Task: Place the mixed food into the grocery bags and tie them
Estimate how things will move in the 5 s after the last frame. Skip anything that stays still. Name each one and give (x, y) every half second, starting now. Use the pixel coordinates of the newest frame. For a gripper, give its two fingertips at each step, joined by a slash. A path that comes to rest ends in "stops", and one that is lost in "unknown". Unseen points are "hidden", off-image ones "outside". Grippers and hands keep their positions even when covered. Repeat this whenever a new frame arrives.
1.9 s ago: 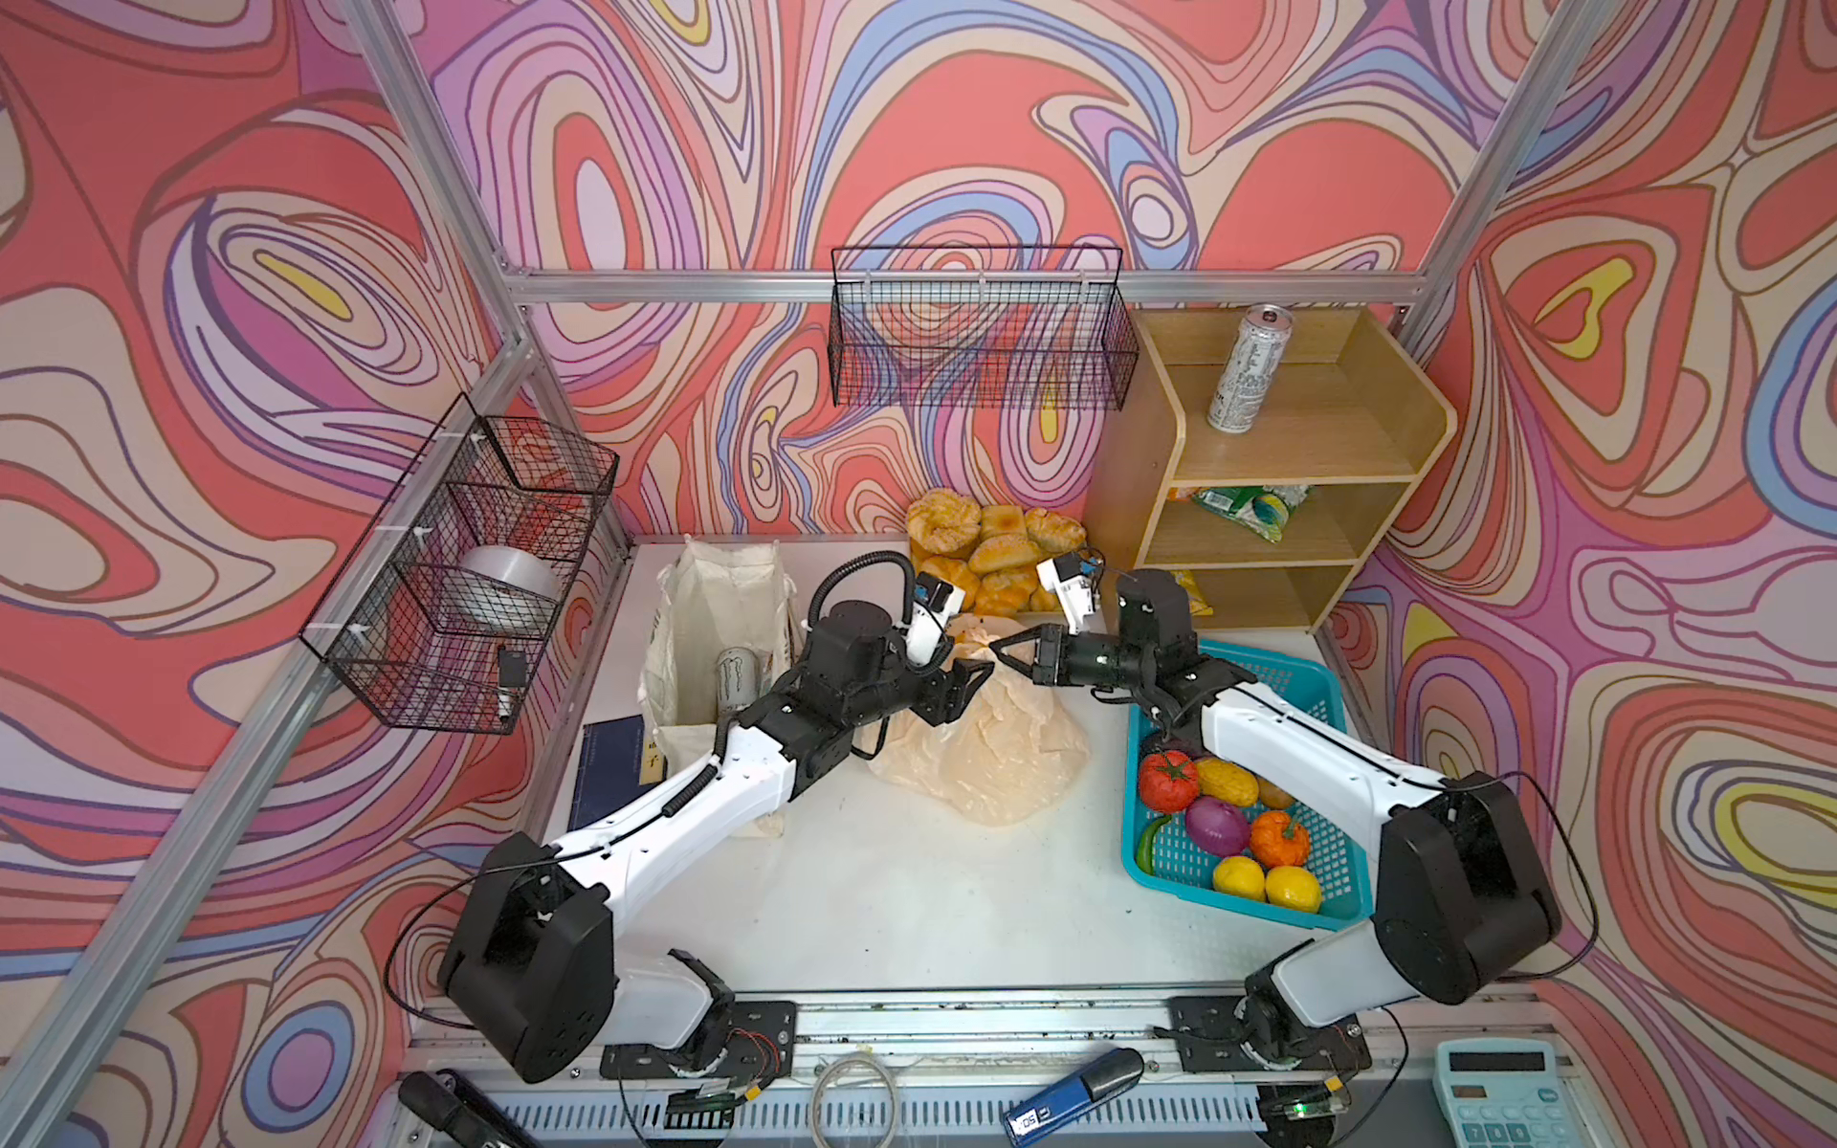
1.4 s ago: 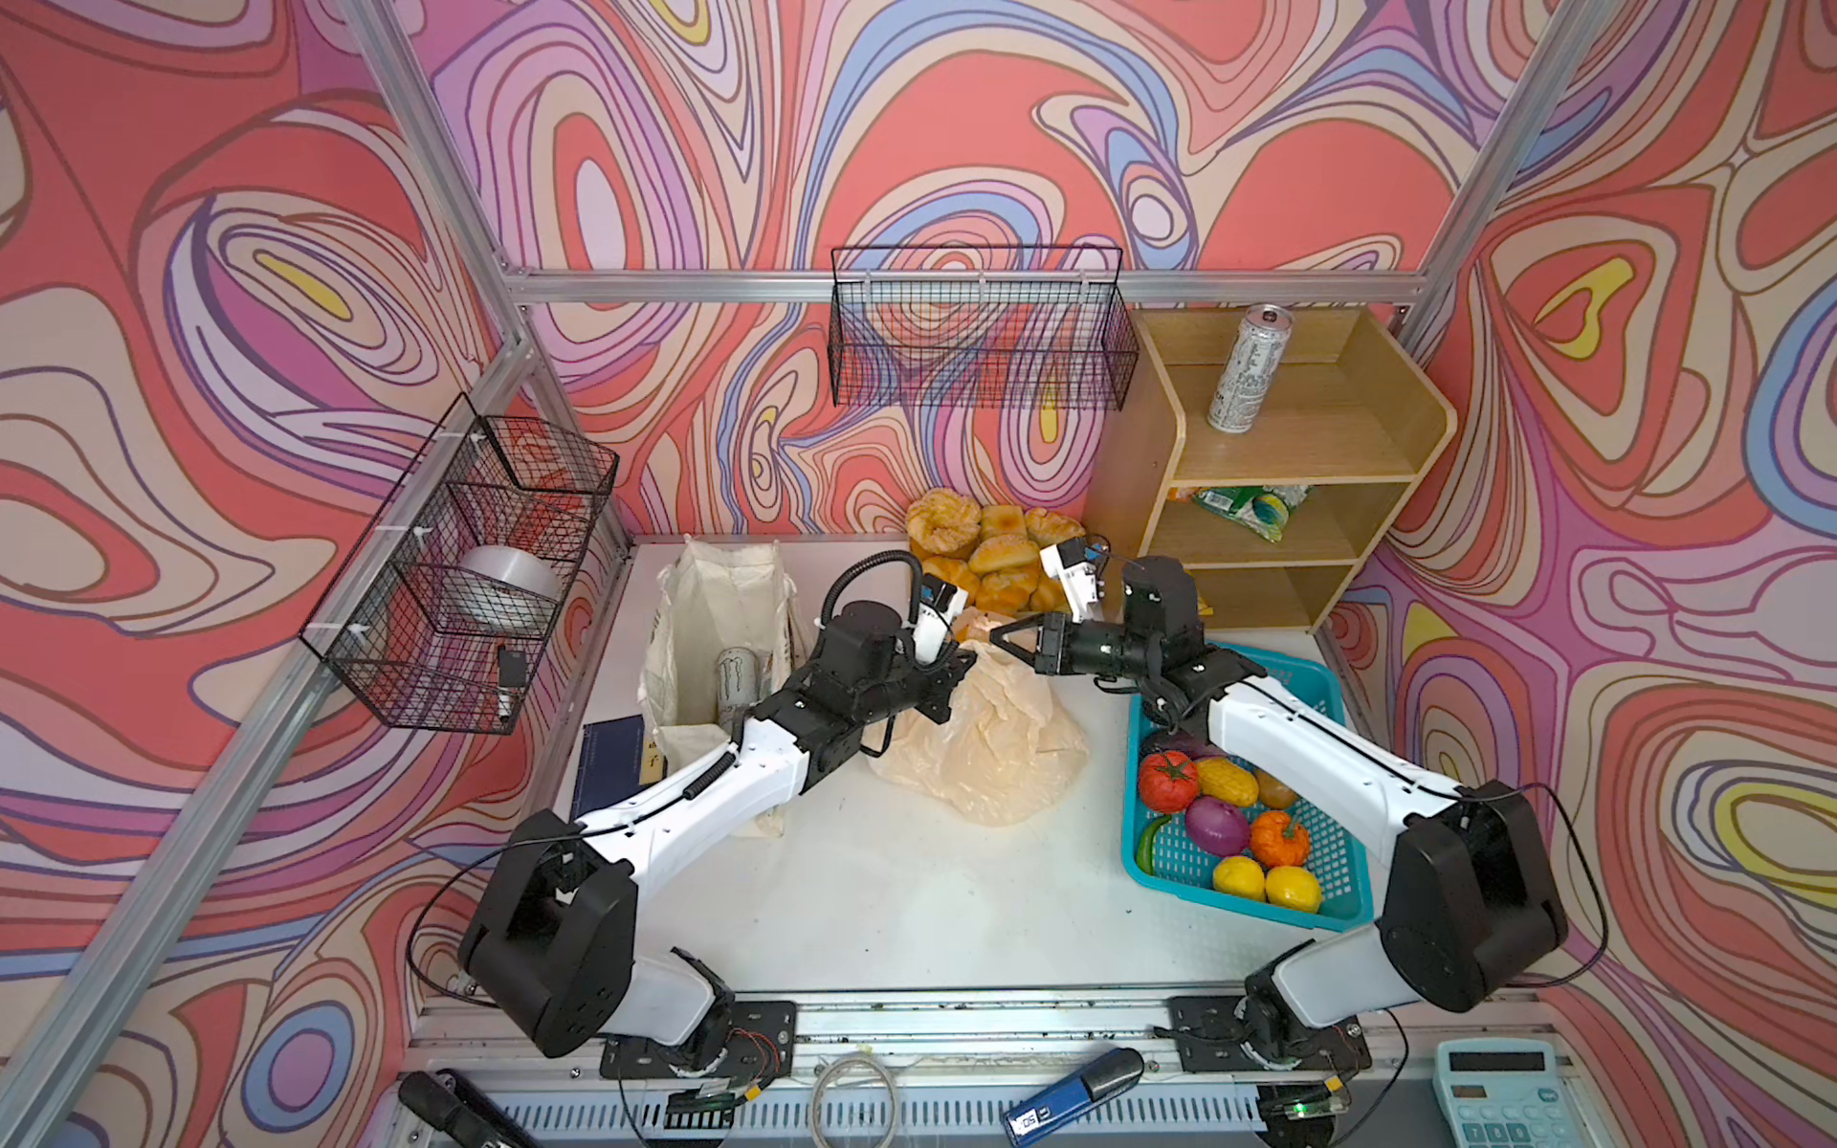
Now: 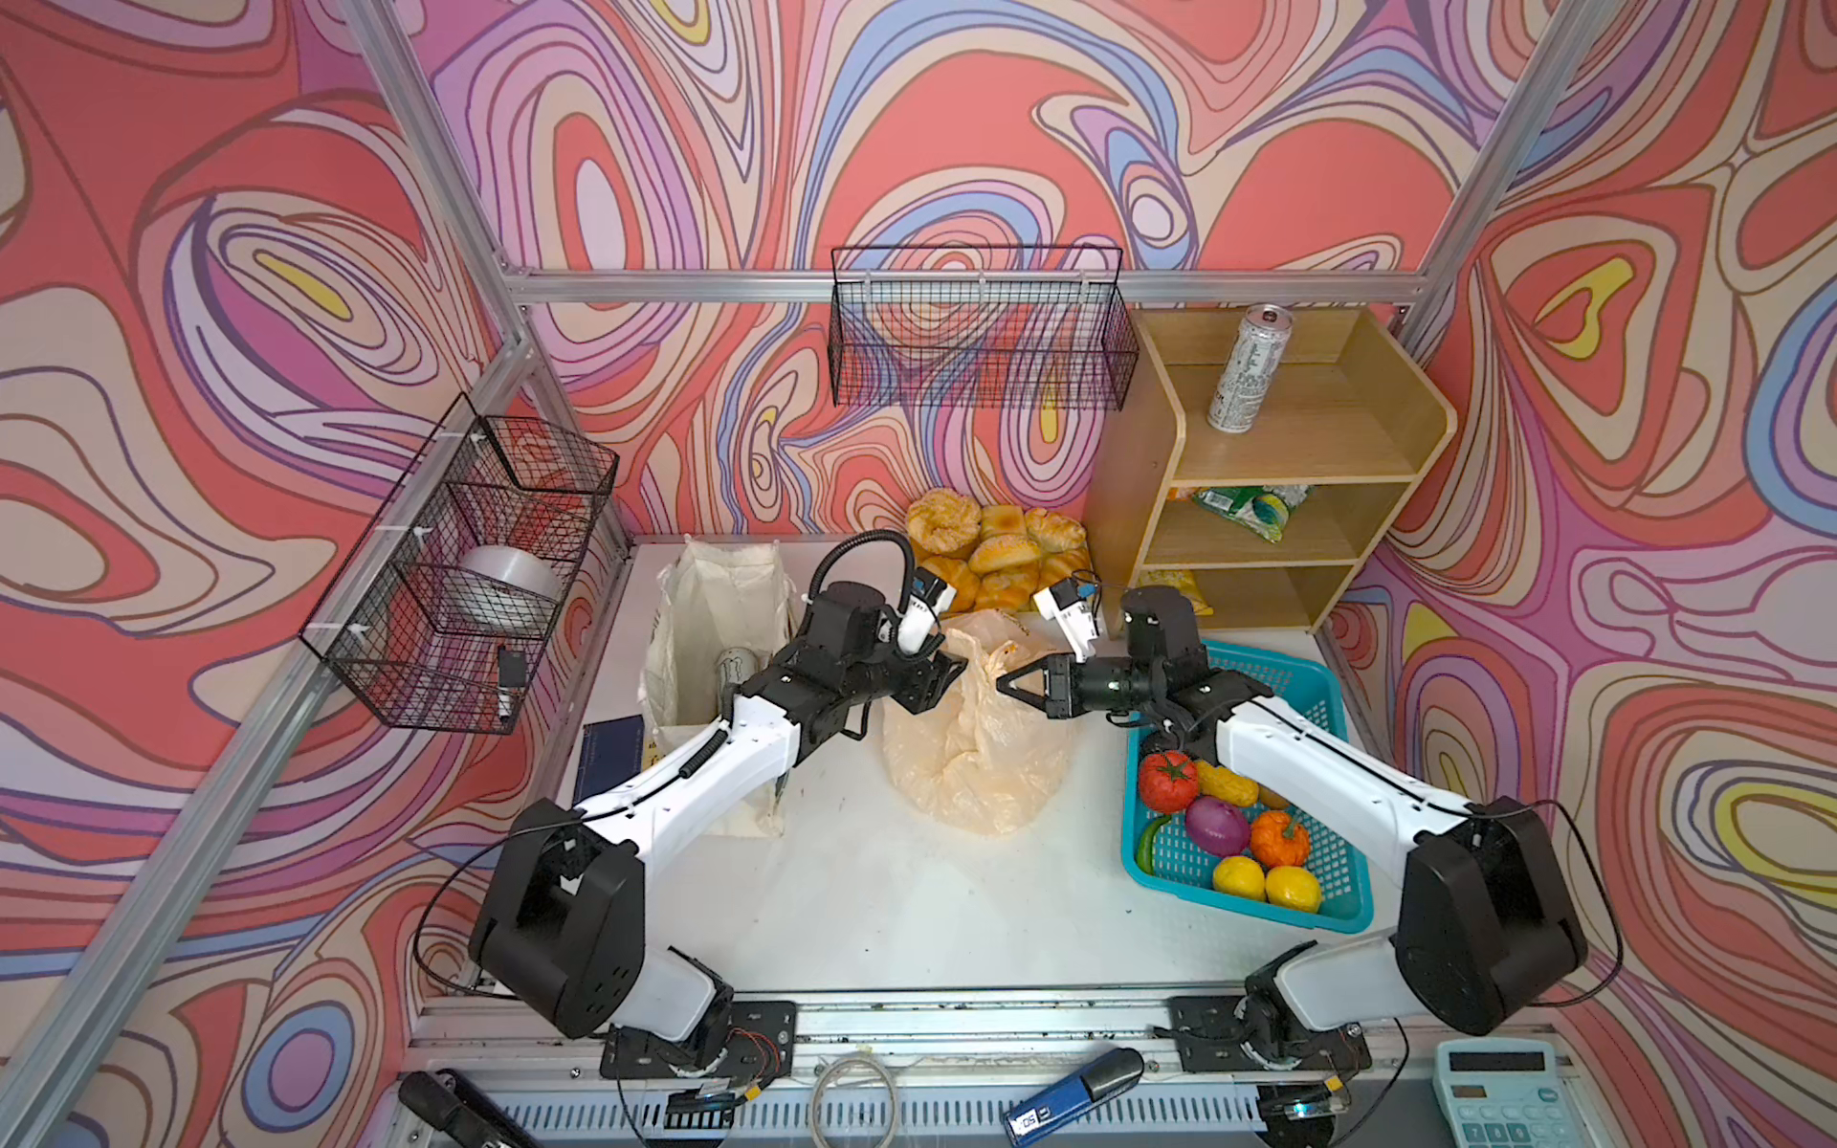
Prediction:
robot's left gripper: (937, 642)/(966, 663) (964, 648)/(965, 648) (980, 652)/(980, 652) (952, 661)/(952, 661) (946, 659)/(946, 659) (954, 651)/(960, 652) (916, 650)/(956, 660) (924, 670)/(954, 673) (957, 664)/(985, 663) (985, 660)/(992, 660) (979, 638)/(979, 638)
robot's right gripper: (998, 684)/(998, 684) (982, 624)/(983, 623) (942, 592)/(942, 592) (959, 651)/(959, 651) (973, 638)/(973, 637) (974, 678)/(974, 678) (974, 683)/(975, 683) (974, 683)/(975, 683) (973, 691)/(973, 691) (968, 700)/(974, 697) (1048, 654)/(1068, 646)

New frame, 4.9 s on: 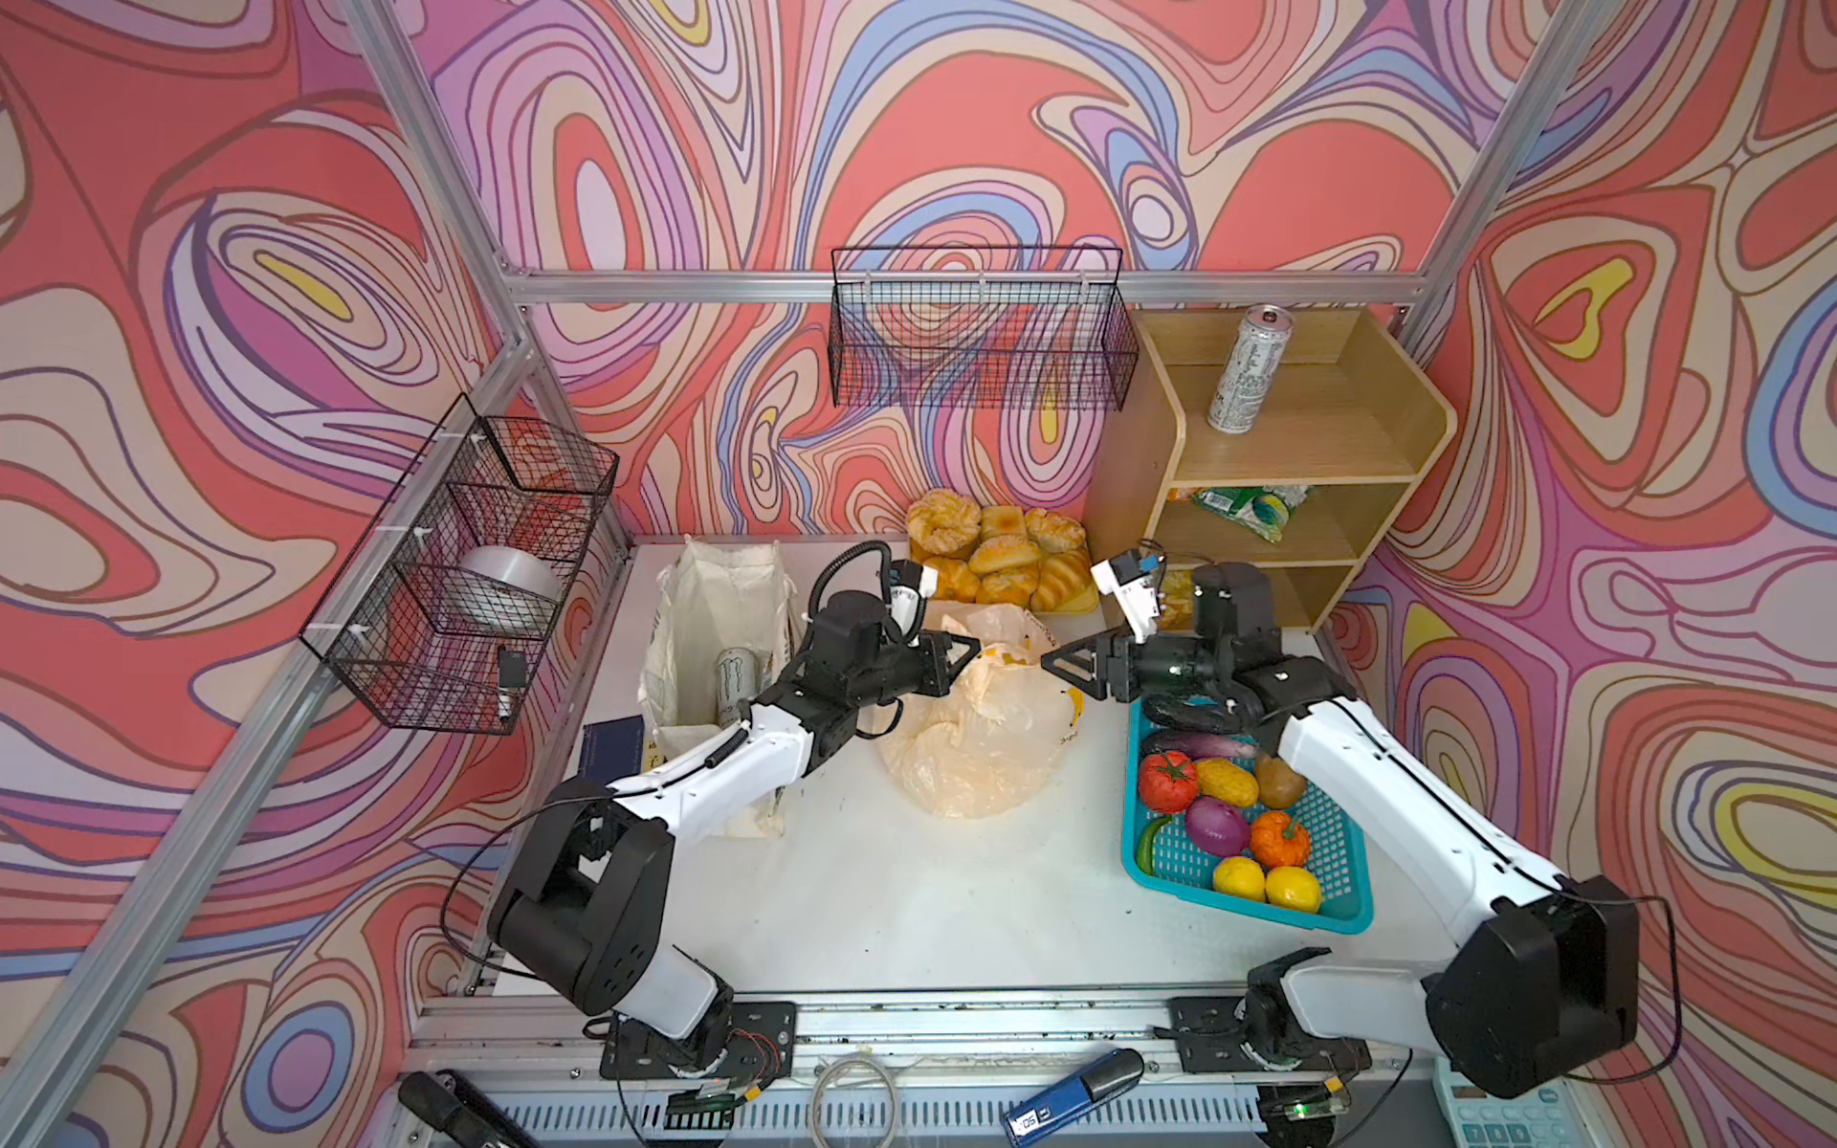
peach plastic grocery bag: (982, 717) (990, 657) (999, 706) (996, 711) (993, 714) (992, 711) (991, 708) (986, 701) (976, 688) (986, 696) (995, 702)
robot's left gripper: (979, 645)/(979, 645) (1005, 615)/(1005, 615) (1013, 634)/(1013, 634) (1002, 632)/(1012, 640) (943, 624)/(969, 635) (979, 653)/(1006, 667) (1007, 662)/(1010, 664) (999, 644)/(999, 644) (1001, 643)/(1001, 643) (1011, 660)/(1012, 660) (998, 660)/(998, 660)
robot's right gripper: (1040, 662)/(1057, 655) (1031, 637)/(1057, 622) (1006, 668)/(1031, 645) (1007, 669)/(1008, 668) (1009, 680)/(1010, 680) (1008, 677)/(1009, 676) (1008, 677)/(1012, 675) (1043, 654)/(1067, 648) (999, 719)/(1033, 709) (1026, 670)/(1074, 667) (1057, 656)/(1058, 656)

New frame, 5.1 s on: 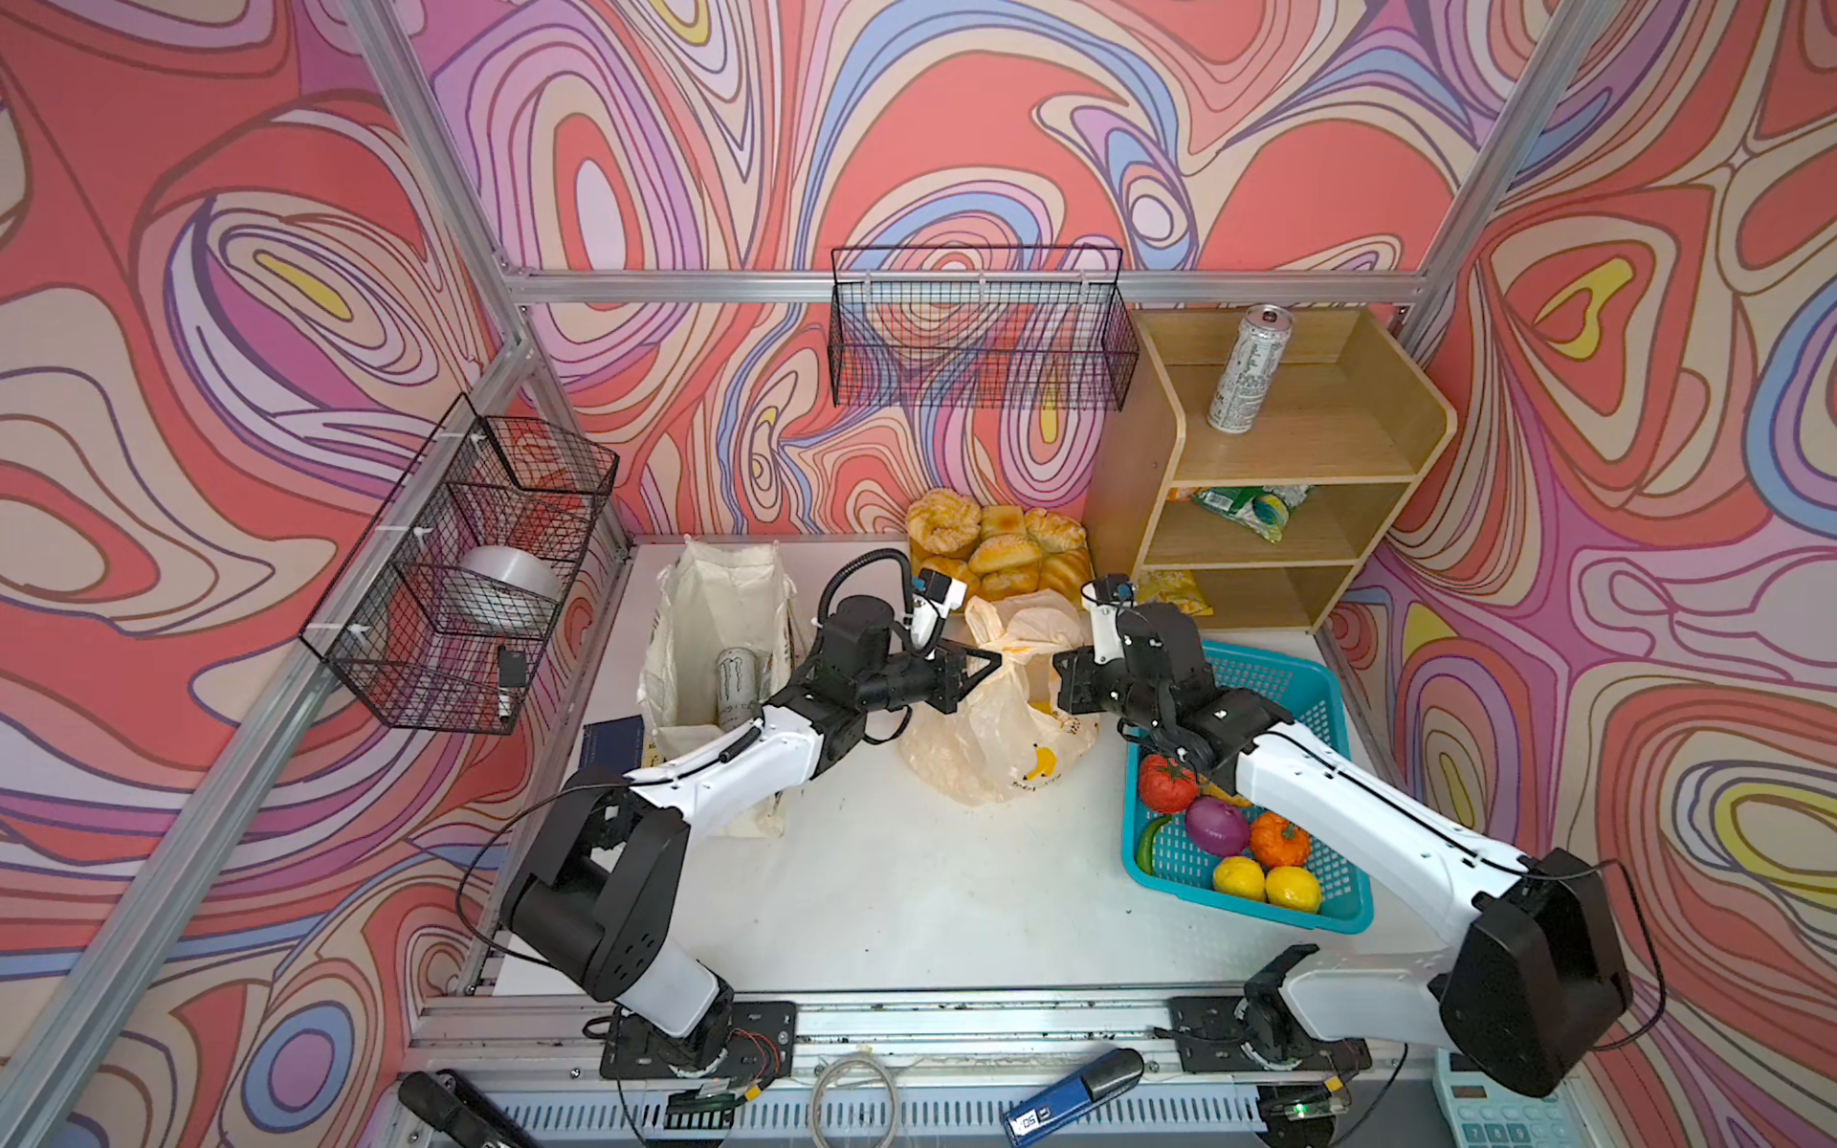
robot's right gripper: (1058, 659)/(1059, 658) (1049, 674)/(1077, 676) (1014, 593)/(1043, 591) (976, 615)/(996, 613) (989, 616)/(990, 616) (1023, 657)/(1024, 657) (1023, 647)/(1045, 643) (987, 606)/(1025, 604) (969, 612)/(1004, 610) (984, 611)/(985, 611) (1000, 620)/(1001, 620)

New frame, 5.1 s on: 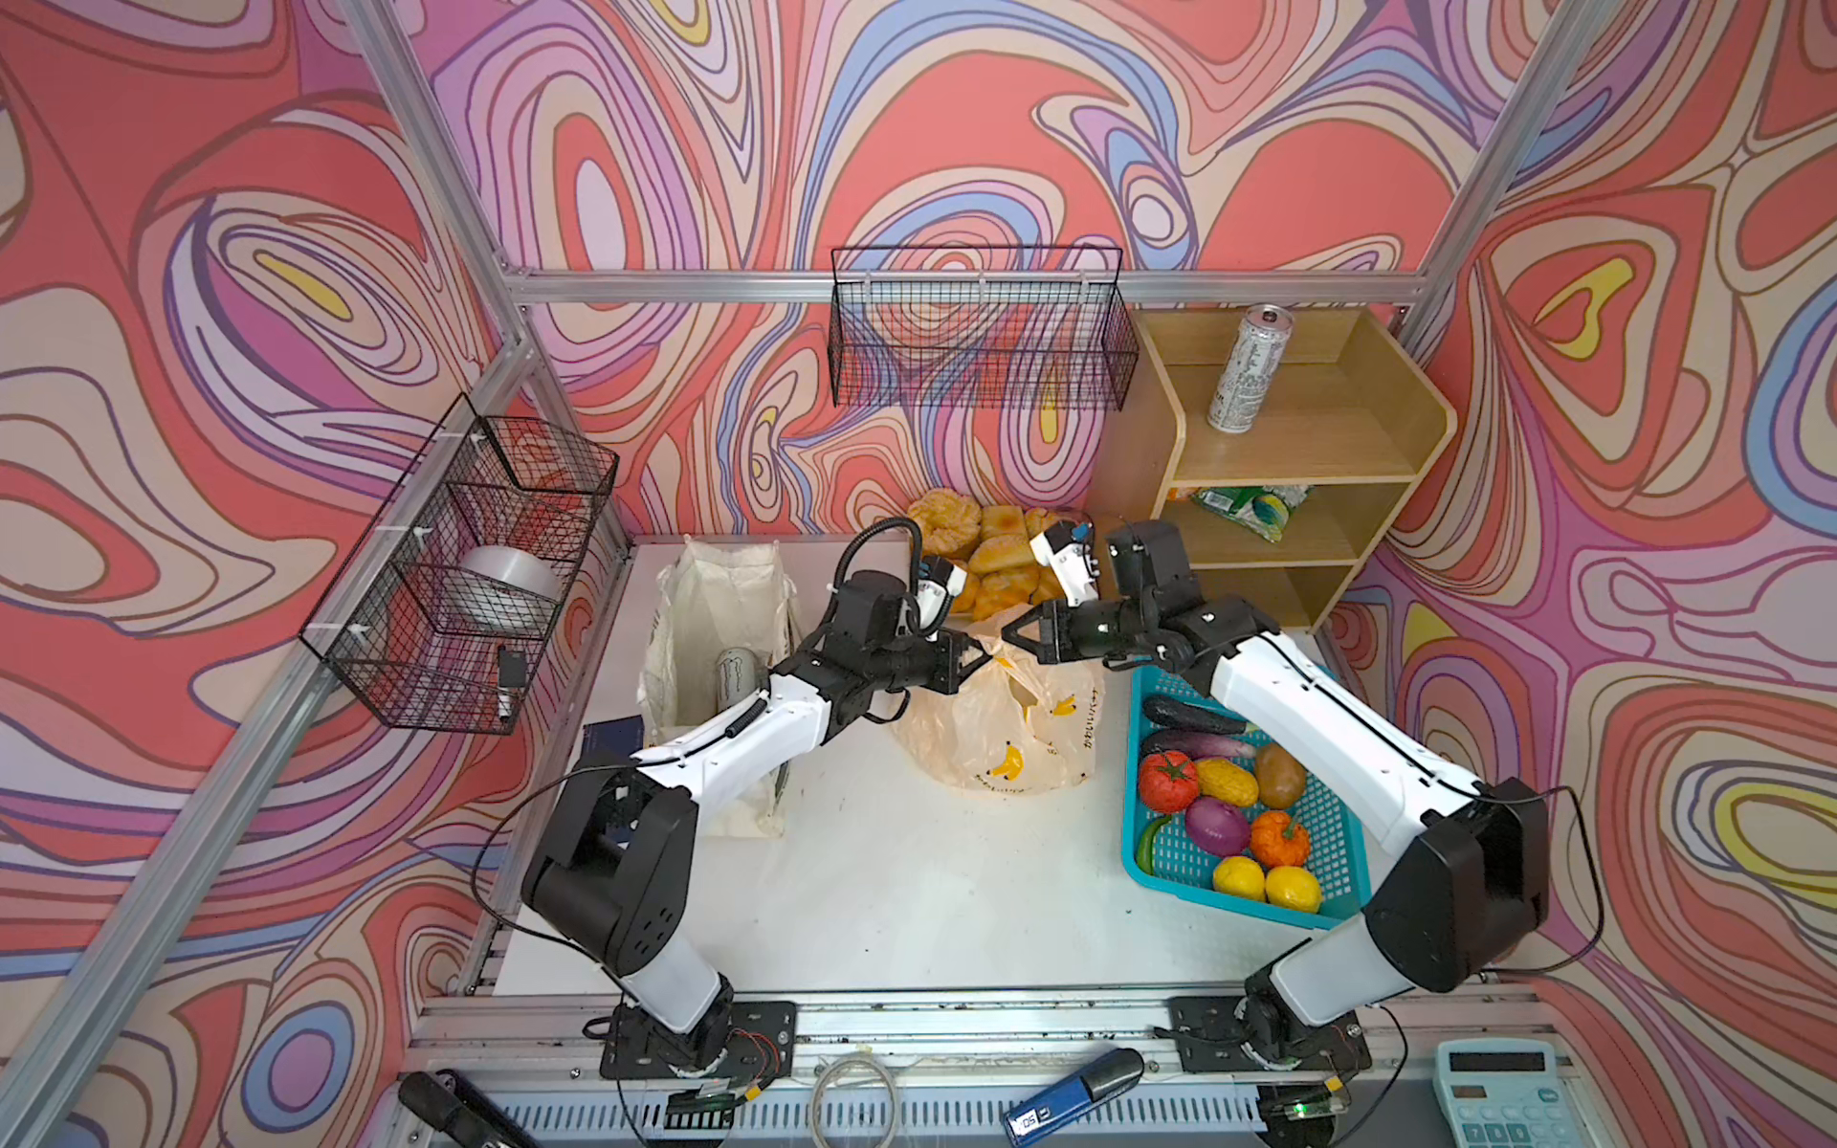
peach plastic grocery bag: (999, 709) (1000, 711) (1001, 713) (1002, 714) (1004, 711) (1013, 709) (998, 705) (971, 700) (959, 691) (962, 677) (978, 683)
robot's left gripper: (989, 651)/(989, 651) (989, 661)/(989, 661) (998, 664)/(1008, 668) (1003, 675)/(1003, 675) (1005, 674)/(1005, 674) (1007, 673)/(1007, 673) (1012, 680)/(1012, 681) (1013, 688)/(1013, 688) (982, 689)/(1002, 708) (930, 672)/(958, 685) (950, 692)/(972, 700)
robot's right gripper: (1005, 633)/(1005, 633) (1004, 674)/(1005, 674) (1008, 675)/(1008, 675) (1010, 686)/(1011, 686) (1040, 645)/(1062, 659) (1015, 659)/(1031, 686) (1000, 651)/(1011, 678) (981, 660)/(987, 678) stops

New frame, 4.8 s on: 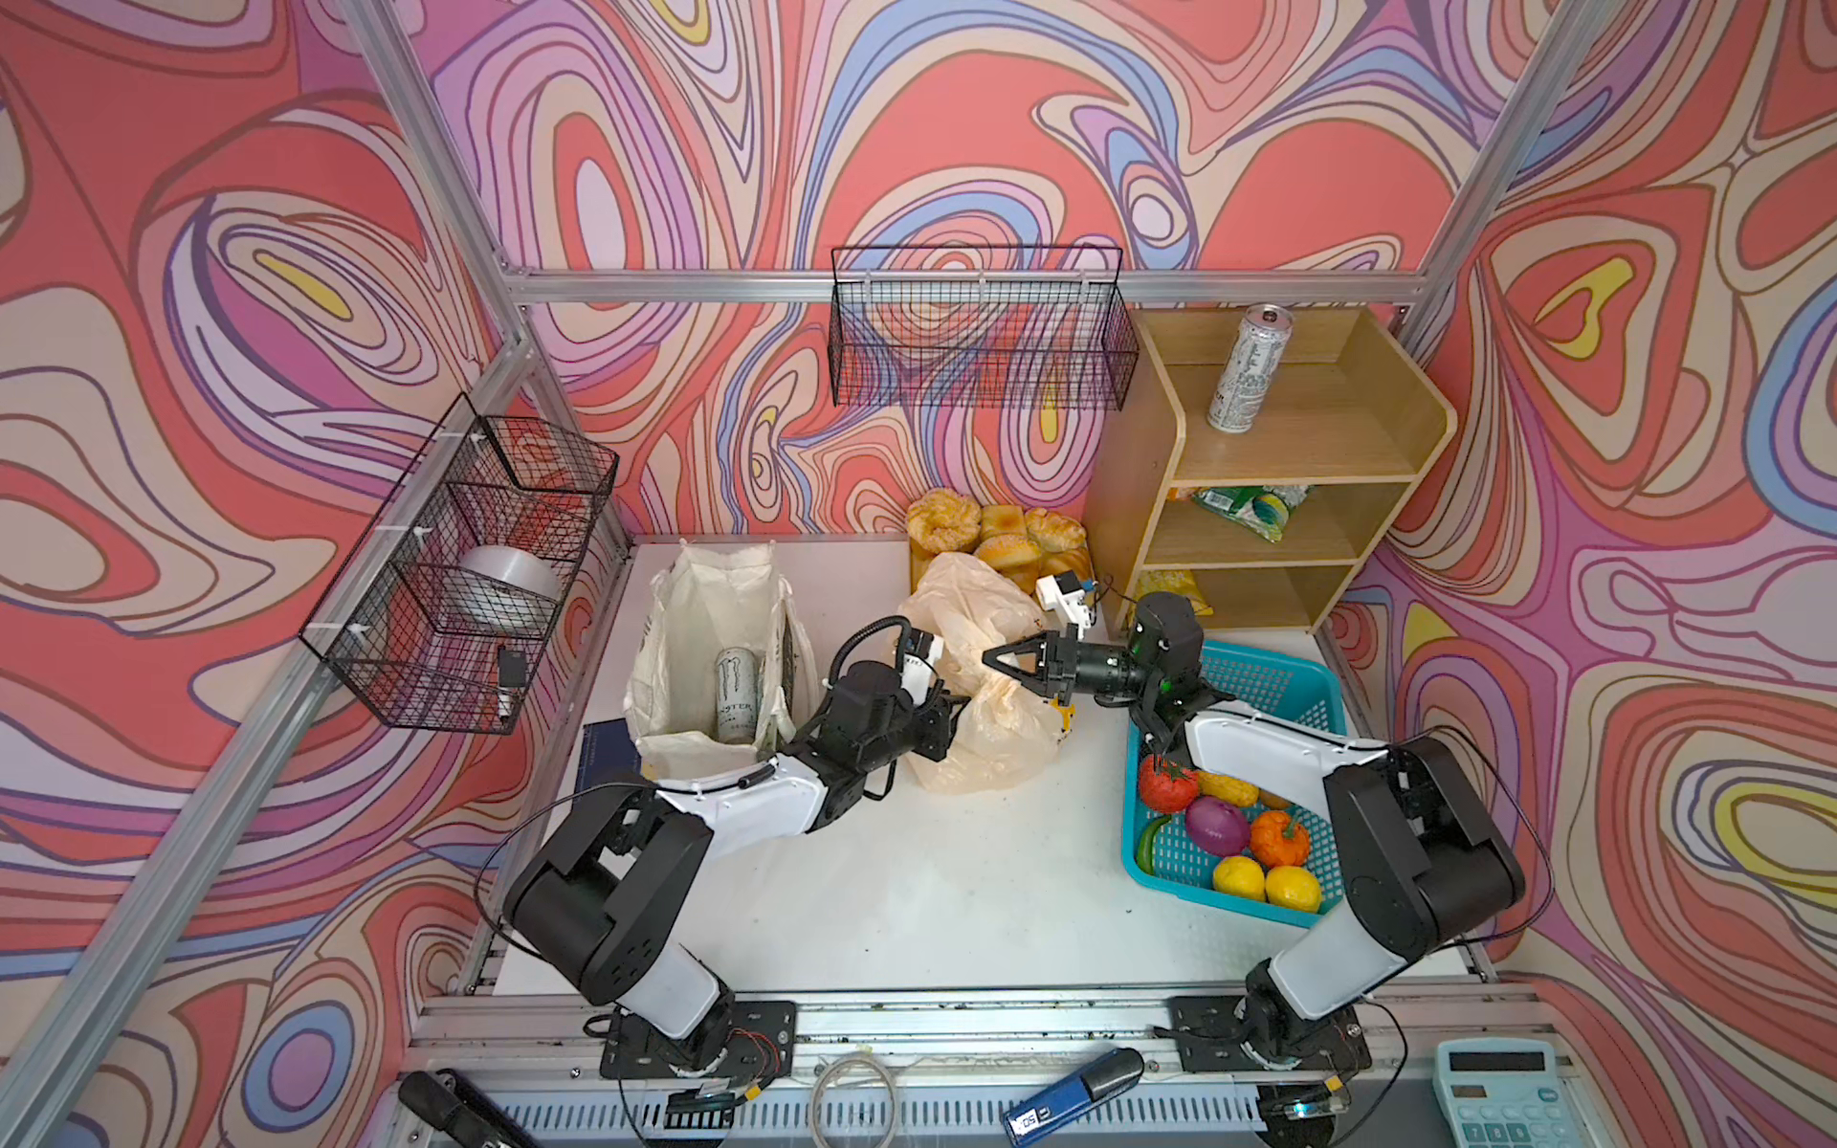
peach plastic grocery bag: (979, 677) (976, 692) (984, 712) (1033, 746) (1002, 732) (1002, 730) (1004, 719) (1000, 709) (1010, 727) (1025, 750) (998, 733)
robot's left gripper: (950, 694)/(968, 701) (938, 669)/(966, 680) (966, 693)/(982, 701) (1003, 744)/(1012, 748) (955, 668)/(979, 680) (970, 666)/(994, 678) (998, 658)/(998, 658) (990, 643)/(1001, 648) (1012, 706)/(1017, 708) (1028, 729)/(1036, 733) (974, 662)/(988, 667)
robot's right gripper: (984, 657)/(984, 658) (1006, 665)/(1006, 666) (1006, 674)/(1007, 674) (1003, 674)/(1003, 674) (1004, 680)/(1005, 680) (1006, 686)/(1006, 686) (1011, 699)/(1011, 699) (1010, 694)/(1010, 695) stops

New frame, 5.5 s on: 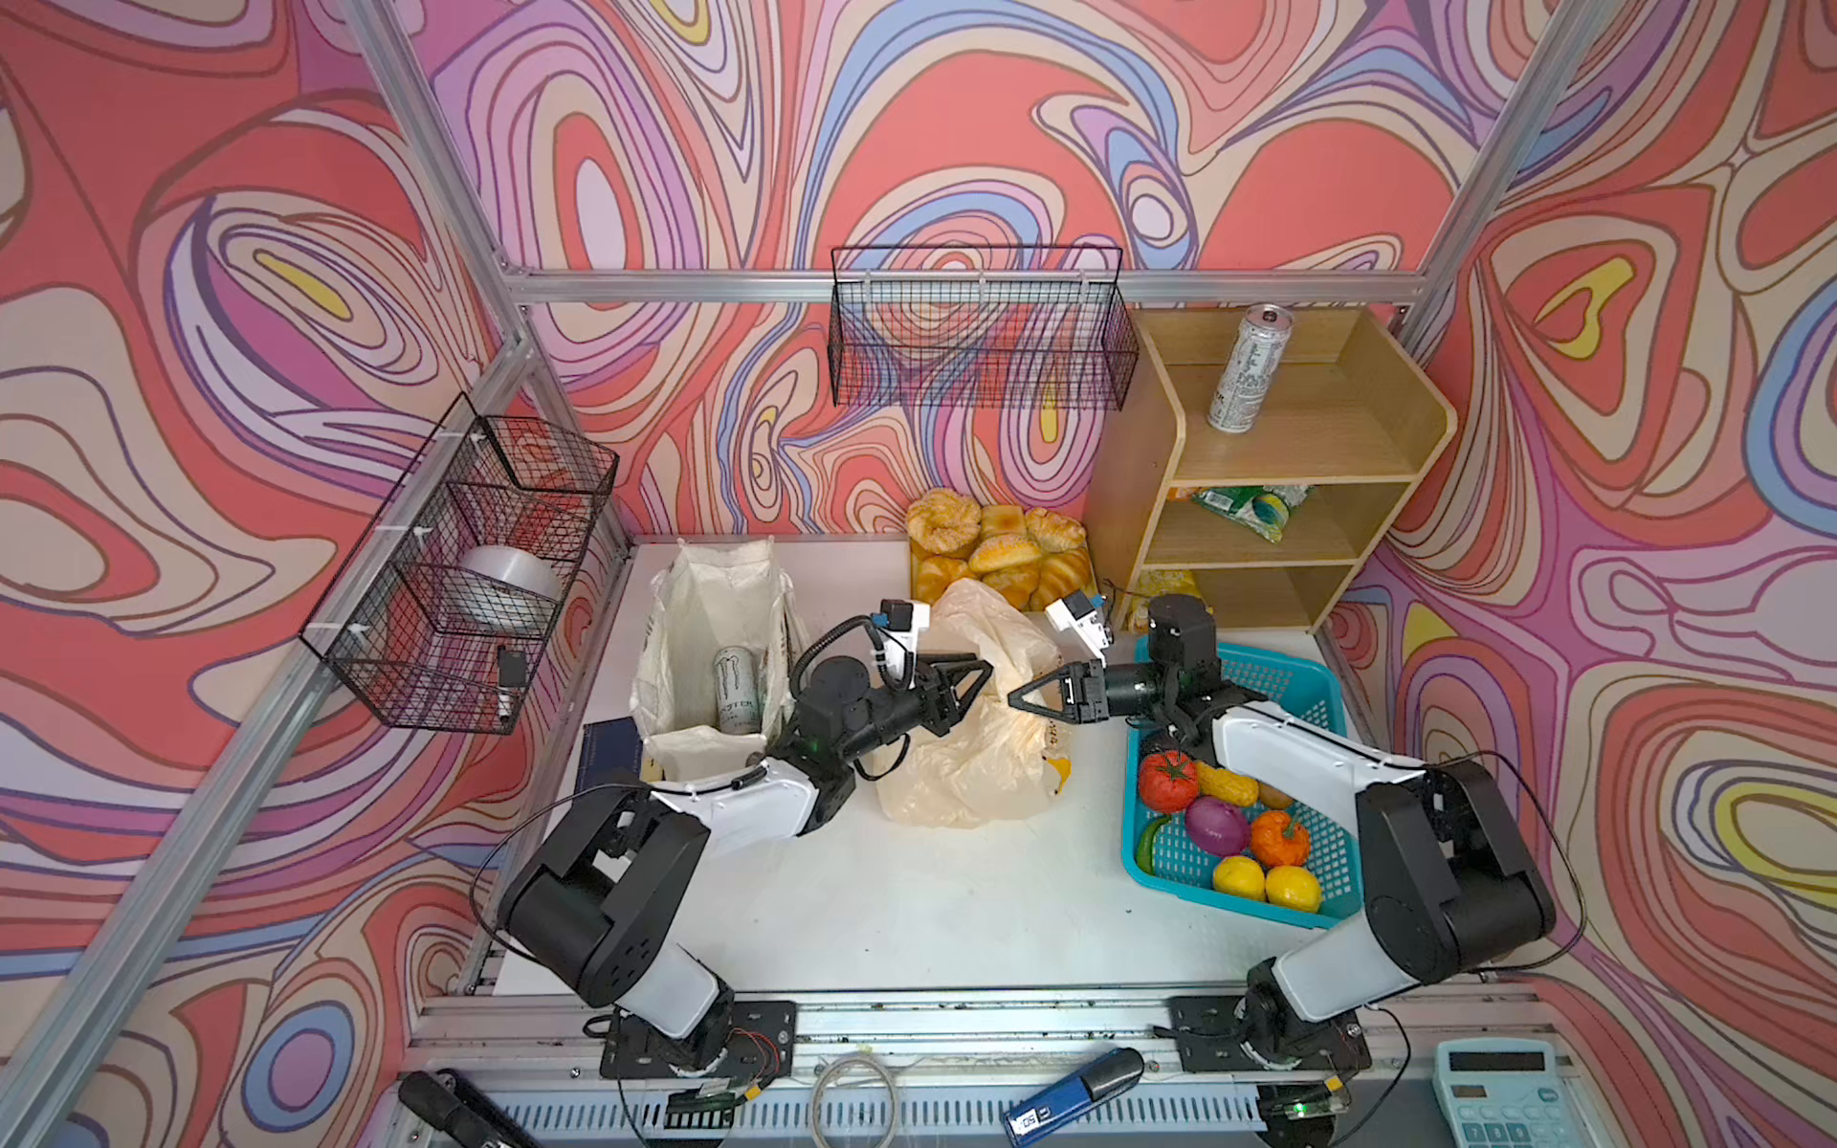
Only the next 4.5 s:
peach plastic grocery bag: (970, 715) (976, 720) (978, 719) (981, 718) (974, 672) (966, 651) (957, 671) (951, 683) (960, 690) (979, 697)
robot's left gripper: (977, 659)/(992, 666) (1009, 710)/(1022, 719) (1012, 733)/(1025, 742) (972, 698)/(987, 703) (986, 634)/(999, 639) (1031, 633)/(1046, 642) (988, 623)/(1009, 634) (980, 678)/(1003, 690) (1002, 694)/(1005, 695) (999, 700)/(999, 700)
robot's right gripper: (1009, 700)/(1009, 700) (1009, 701)/(1009, 701) (1009, 702)/(1009, 702) (1008, 688)/(1008, 689) (992, 682)/(992, 682) (985, 677)/(985, 677) (981, 674)/(981, 675) (981, 667)/(981, 667) (982, 667)/(981, 667) (1004, 643)/(1004, 654)

